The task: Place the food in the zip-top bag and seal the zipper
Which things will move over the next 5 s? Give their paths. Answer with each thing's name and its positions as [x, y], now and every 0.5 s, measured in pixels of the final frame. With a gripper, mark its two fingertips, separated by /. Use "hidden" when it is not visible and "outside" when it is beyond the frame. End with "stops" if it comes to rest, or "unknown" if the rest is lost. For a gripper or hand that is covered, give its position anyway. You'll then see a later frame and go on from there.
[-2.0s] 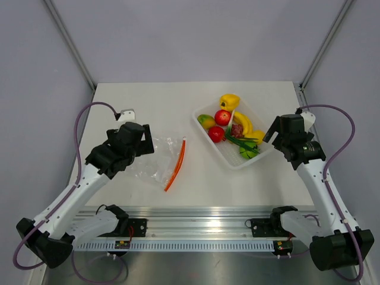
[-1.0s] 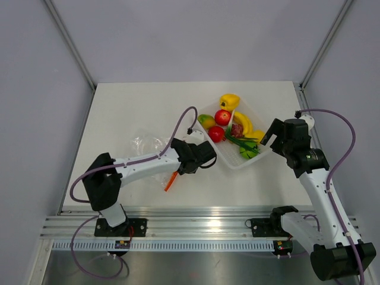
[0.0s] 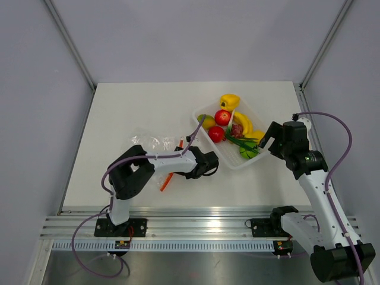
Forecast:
clear zip-top bag with orange zipper: [153, 158] [163, 158] [179, 154] [183, 152] [180, 149] [184, 140] stops
yellow bell pepper: [229, 102] [229, 102] [229, 102] [229, 102] [229, 102] [229, 102] [229, 102] [229, 103] [228, 103] [229, 104] [235, 108]
robot's left gripper: [167, 164]/[173, 166] [176, 158]/[176, 158] [191, 153]/[191, 153] [191, 149]/[191, 149] [178, 145]/[178, 145] [185, 134]/[185, 134] stops
robot's right gripper: [262, 141]/[281, 151] [251, 140]/[268, 148] [209, 145]/[224, 147] [205, 152]/[205, 152] [199, 144]/[208, 144] [226, 110]/[241, 115] [232, 101]/[243, 114] [227, 95]/[235, 109] [225, 95]/[232, 109] [224, 96]/[230, 108] [230, 99]/[237, 110]

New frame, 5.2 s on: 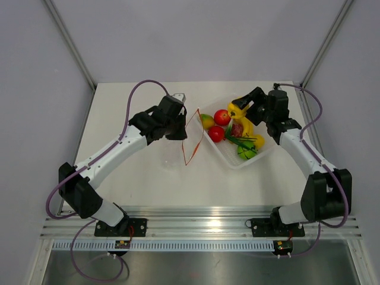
clear zip-top bag with orange zipper: [183, 140] [183, 140] [182, 141] [184, 143] [182, 144] [188, 144] stops
yellow bell pepper: [238, 109] [217, 130] [203, 135] [202, 134] [200, 139] [182, 152] [186, 154] stops
robot's left gripper: [186, 136]/[186, 136] [189, 136]/[189, 136] [190, 137]/[190, 137] [193, 137]/[193, 137] [196, 135]/[196, 135] [197, 134]/[197, 134] [197, 134]/[197, 134] [191, 134]/[191, 134] [185, 136]/[185, 136] [183, 136]/[183, 136] [181, 136]/[181, 136]
robot's right gripper: [233, 103]/[243, 113] [209, 131]/[223, 134] [195, 134]/[210, 135] [195, 130]/[210, 132] [196, 135]/[211, 137] [197, 135]/[215, 136] [207, 130]/[219, 131] [203, 130]/[221, 131] [227, 112]/[245, 116] [221, 117]/[235, 118] [213, 128]/[225, 129]

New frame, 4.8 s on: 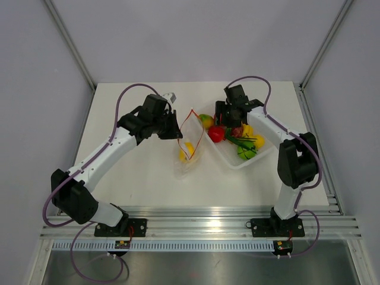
clear zip-top bag with orange zipper: [189, 143] [188, 143] [188, 143] [188, 143] [189, 143] [190, 145] [189, 146] [186, 145] [178, 144] stops
yellow bell pepper: [186, 151] [186, 151] [186, 151] [186, 152] [186, 152] [186, 152] [183, 150] [180, 149] [170, 147] stops
red apple: [222, 118] [220, 121] [220, 122] [216, 120] [202, 127] [194, 143] [194, 152] [190, 153] [179, 154] stops
red tomato: [216, 134] [215, 134] [219, 131] [224, 124] [221, 121] hidden hidden hidden [223, 119] stops
green onion: [236, 138] [235, 138] [237, 139] [237, 139] [225, 143] stops
robot's left gripper: [182, 136]/[182, 136] [180, 137]/[180, 137] [180, 137]/[180, 137] [181, 137]/[181, 137] [182, 137]/[182, 137] [182, 137]/[182, 137] [182, 137]/[182, 137] [177, 137]/[177, 137] [174, 133]/[174, 133] stops
robot's right gripper: [215, 125]/[227, 126] [210, 133]/[224, 133] [212, 132]/[225, 133] [219, 116]/[233, 117] [200, 125]/[213, 122] [193, 126]/[201, 124] [193, 133]/[202, 131] [211, 119]/[230, 119] [216, 123]/[233, 118] [219, 122]/[230, 112] [217, 125]/[227, 113]

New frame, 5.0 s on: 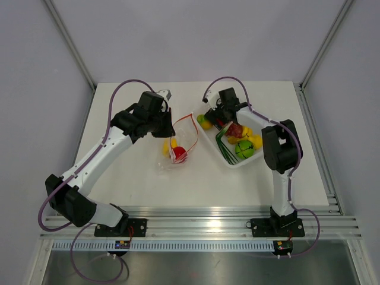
red apple: [178, 155] [176, 156] [175, 157] [176, 157] [175, 158] [172, 159] stops
red tomato: [223, 119] [224, 115] [224, 106] [202, 124] [189, 138] [187, 145] stops
bunch of red grapes: [234, 131] [234, 131] [234, 131] hidden hidden [234, 131] [234, 131] [234, 130] [233, 129] [234, 127] [233, 117]
robot's left gripper: [174, 133]/[174, 133] [175, 133]/[175, 133] [177, 133]/[177, 133] [180, 134]/[180, 134] [179, 133]/[179, 133] [179, 133]/[179, 133] [179, 133]/[179, 133] [179, 134]/[179, 134] [179, 134]/[179, 134] [179, 135]/[179, 135] [183, 134]/[183, 134]
robot's right gripper: [217, 125]/[227, 113] [219, 123]/[230, 113] [220, 112]/[235, 103] [196, 131]/[209, 119] [187, 142]/[200, 131] [199, 125]/[219, 116] [233, 121]/[249, 121] [231, 136]/[243, 134] [235, 132]/[239, 131] [235, 129]/[239, 128] [239, 115]/[242, 115]

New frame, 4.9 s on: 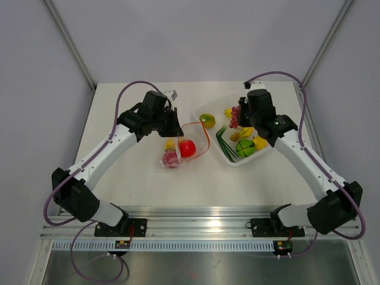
clear zip-top bag with orange zipper: [184, 145] [185, 145] [185, 146] [186, 149] [186, 149] [186, 149] [186, 150] [192, 148] stops
yellow bell pepper: [173, 144] [172, 145] [172, 144] [170, 144] [170, 144] [170, 144] [170, 144] [181, 141] [185, 140] stops
red apple: [172, 159] [173, 157] [173, 157] [168, 155] [167, 155] [167, 155] [167, 155] [175, 155] [177, 153] [177, 152] [175, 149]
red tomato: [187, 148] [188, 147] [188, 147] [186, 149] [186, 149] [186, 149] [186, 150] [193, 149] stops
bunch of red grapes: [236, 117] [208, 121] [194, 140] [200, 156] [200, 157] [200, 157] [199, 157] [204, 156] [205, 157] [204, 157] [200, 157]
green onion: [226, 140] [226, 140] [226, 140] [226, 140] [226, 140] [228, 138] [230, 135] [236, 124] [227, 126] [213, 140] [205, 144]
robot's left gripper: [182, 134]/[182, 134] [186, 133]/[186, 133] [186, 133]/[186, 133] [186, 133]/[186, 133] [185, 133]/[185, 133] [185, 133]/[185, 133] [185, 133]/[185, 133] [189, 129]/[189, 129] [192, 128]/[192, 128] stops
robot's right gripper: [238, 116]/[242, 116] [214, 119]/[218, 118] [192, 138]/[203, 134] [205, 128]/[218, 124] [230, 120]/[247, 121] [225, 118]/[236, 121] [231, 118]/[231, 118] [240, 97]/[240, 97] [227, 103]/[227, 103] [214, 119]/[214, 119] [209, 118]/[209, 118]

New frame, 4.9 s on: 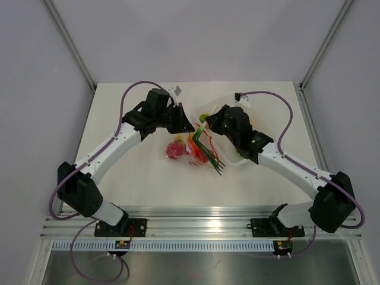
yellow bell pepper: [185, 138] [185, 133] [185, 131] [178, 146] [182, 141] [183, 139] [184, 137] [185, 136] [184, 136] [181, 138] [184, 137]
red apple: [175, 150] [173, 145] [173, 146] [177, 162] [176, 155] [177, 152] [178, 150] [179, 147] [179, 147] [179, 153] [179, 151]
green onion: [205, 143] [202, 155] [201, 158] [214, 139] [209, 149] [208, 159] [208, 162] [205, 164] [207, 161] [211, 159] [212, 161]
robot's left gripper: [194, 129]/[194, 129] [195, 131]/[195, 131] [195, 136]/[195, 136] [200, 131]/[200, 131] [205, 132]/[205, 132] [206, 135]/[206, 135] [206, 135]/[206, 135] [207, 135]/[207, 135] [206, 135]/[206, 135] [206, 133]/[206, 133] [206, 130]/[206, 130]
robot's right gripper: [208, 118]/[208, 118] [206, 132]/[206, 132] [208, 135]/[208, 135] [223, 115]/[223, 115] [220, 127]/[220, 127] [217, 136]/[217, 136] [215, 140]/[215, 140] [205, 141]/[205, 141] [201, 140]/[201, 140] [208, 131]/[208, 131] [211, 141]/[211, 141]

